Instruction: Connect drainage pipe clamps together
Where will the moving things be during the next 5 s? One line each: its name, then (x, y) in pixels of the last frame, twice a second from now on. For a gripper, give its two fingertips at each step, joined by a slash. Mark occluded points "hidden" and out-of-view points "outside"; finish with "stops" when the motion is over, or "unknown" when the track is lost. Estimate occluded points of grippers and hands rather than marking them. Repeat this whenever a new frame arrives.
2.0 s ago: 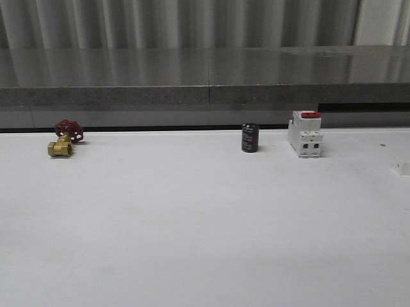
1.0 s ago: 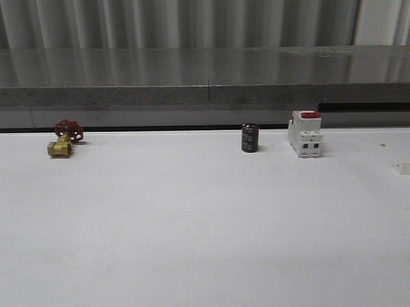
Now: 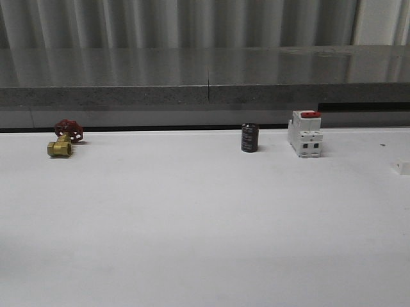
white half-ring pipe clamp: hidden hidden hidden hidden hidden (26, 111) (117, 159) (141, 192) (141, 200) stops
robot's left gripper: outside outside outside outside outside outside (94, 170)/(104, 170) (116, 195)/(126, 195) (109, 197)/(131, 197) (102, 132)/(132, 132) outside

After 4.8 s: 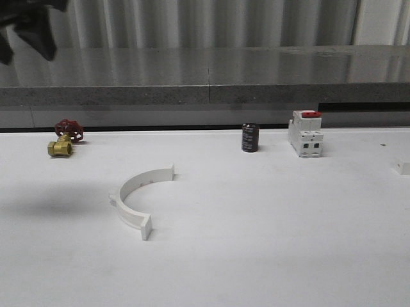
white half-ring pipe clamp: (404, 167) (404, 167) (404, 167) (404, 167) (404, 167) (404, 167) (404, 167) (404, 167) (404, 167) (404, 166) (380, 154)
robot's left gripper: (14, 57)/(49, 55) outside outside outside outside stops

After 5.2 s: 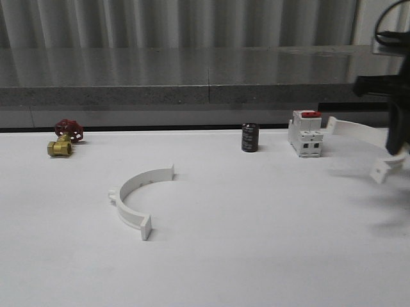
white half-ring pipe clamp: (370, 149) (243, 166) (209, 194) (196, 193) (190, 197) (186, 198) (182, 201) (182, 203) stops
robot's right gripper: (403, 154)/outside (260, 163)/(276, 163) (226, 191)/(242, 193) (214, 191)/(230, 193) (209, 194)/(224, 198) (204, 203)/(219, 206) (201, 202)/(216, 206) (195, 199)/(225, 205) (232, 82)/(264, 83) outside outside

